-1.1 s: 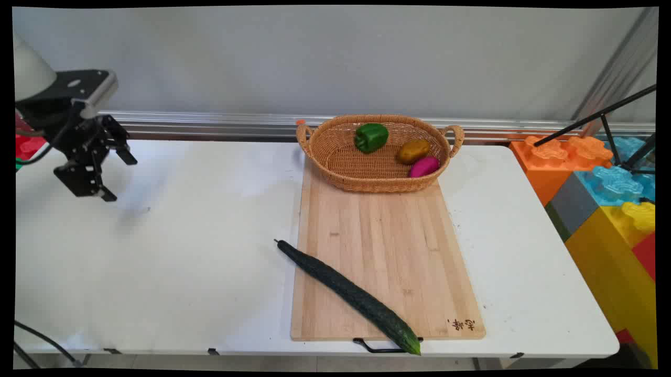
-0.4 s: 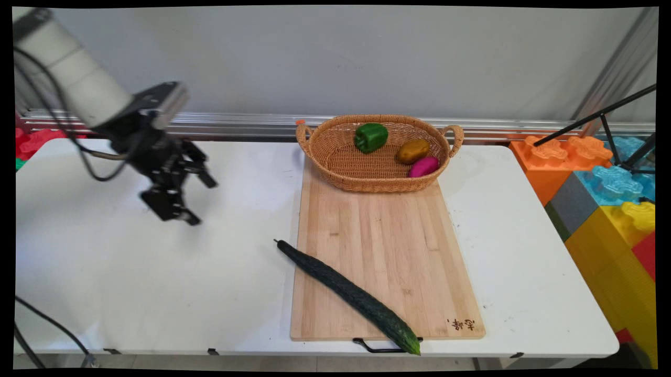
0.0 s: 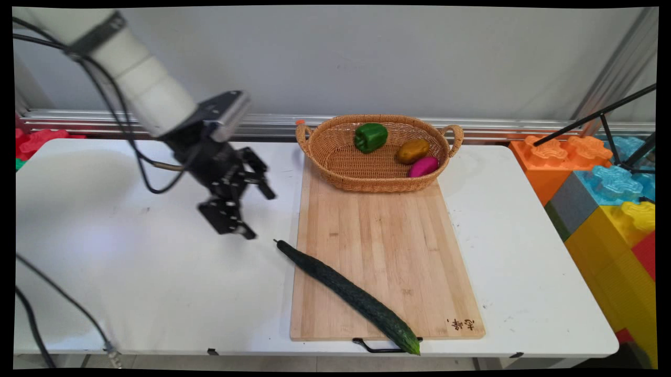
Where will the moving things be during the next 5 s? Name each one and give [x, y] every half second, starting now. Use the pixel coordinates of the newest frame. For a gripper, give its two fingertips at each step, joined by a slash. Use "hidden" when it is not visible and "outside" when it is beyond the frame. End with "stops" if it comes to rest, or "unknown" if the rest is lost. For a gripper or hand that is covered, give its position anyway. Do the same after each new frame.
long green cucumber: [353, 294] [353, 294] [353, 294] [356, 295] [359, 296] [382, 253] [418, 181] [419, 124] [398, 104] [397, 119] [389, 136]
black robot gripper: [253, 237]/[273, 197] [291, 275]/[317, 234] [316, 297]/[342, 259] [328, 297]/[347, 267] [340, 296]/[353, 276] [364, 256]/[374, 240] [396, 190]/[404, 174] [404, 136]/[410, 122] [389, 114]/[395, 106] [390, 126]/[395, 119] [397, 136]/[401, 129]

